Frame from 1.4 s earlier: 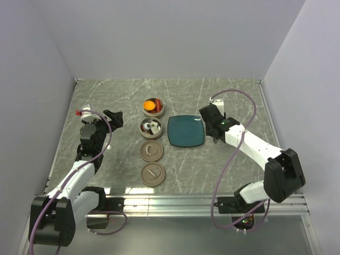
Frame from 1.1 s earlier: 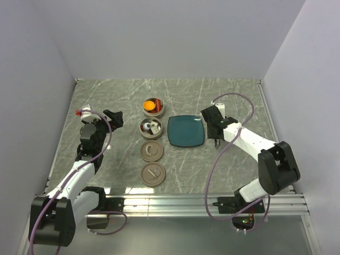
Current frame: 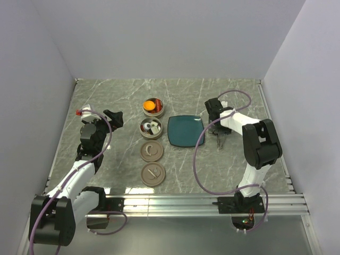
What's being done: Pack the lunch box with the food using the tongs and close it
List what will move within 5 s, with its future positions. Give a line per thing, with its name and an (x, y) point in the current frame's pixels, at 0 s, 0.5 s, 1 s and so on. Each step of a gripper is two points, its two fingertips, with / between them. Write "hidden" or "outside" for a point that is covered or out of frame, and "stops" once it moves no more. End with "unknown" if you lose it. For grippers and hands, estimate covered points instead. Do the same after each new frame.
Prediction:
round brown lid: (152, 151) (152, 151) (152, 151) (152, 151) (152, 151) (152, 151) (152, 151) (148, 144) (142, 136) (149, 130) (151, 128)
robot's left gripper: (106, 117)/(121, 112) (106, 117)/(121, 112) (109, 117)/(124, 113) (125, 134)/(139, 132) (136, 151)/(147, 150) (142, 146)/(151, 146) (148, 146)/(149, 146) (141, 143)/(141, 143) (137, 133)/(137, 133) (145, 125)/(145, 125) (148, 121)/(148, 121)
robot's right gripper: (216, 133)/(228, 133) (217, 130)/(231, 131) (203, 124)/(216, 124) (195, 126)/(207, 124) (194, 126)/(206, 124) (194, 126)/(206, 124) stops

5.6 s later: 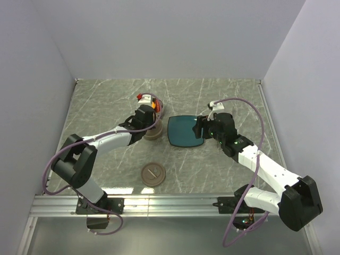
round brown lid: (153, 174) (153, 174) (153, 174) (153, 174) (153, 174) (153, 174) (153, 174) (154, 174) (157, 174) (154, 161) (151, 156)
robot's left gripper: (151, 120)/(151, 120) (152, 120)/(152, 120) (152, 120)/(153, 120) (143, 122)/(158, 122) (139, 141)/(154, 142) (143, 171)/(157, 172) (147, 174)/(158, 175) (147, 171)/(156, 171) (152, 169)/(154, 169) (150, 154)/(152, 154) (149, 148)/(152, 148)

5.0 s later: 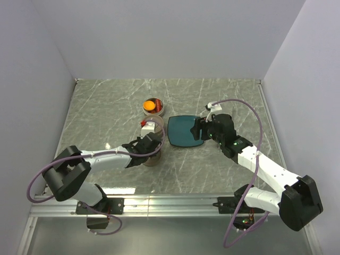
round brown lid: (150, 156) (150, 156) (150, 155) (151, 150) (152, 114) (151, 93) (150, 101) (151, 104) (154, 105) stops
robot's left gripper: (149, 148)/(152, 148) (148, 147)/(154, 147) (150, 152)/(151, 152) (149, 148)/(150, 148) (150, 114)/(150, 114) (148, 91)/(149, 91) (148, 100)/(149, 100) (150, 101)/(150, 101) (154, 103)/(155, 103) (156, 103)/(156, 103) (152, 102)/(160, 103)

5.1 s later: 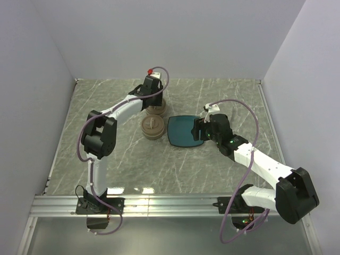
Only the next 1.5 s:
robot's left gripper: (151, 101)/(160, 102) (132, 95)/(150, 94) (102, 120)/(120, 114) (99, 123)/(116, 115)
robot's right gripper: (192, 131)/(203, 129) (193, 130)/(205, 127) (204, 122)/(219, 122) (217, 118)/(232, 120)

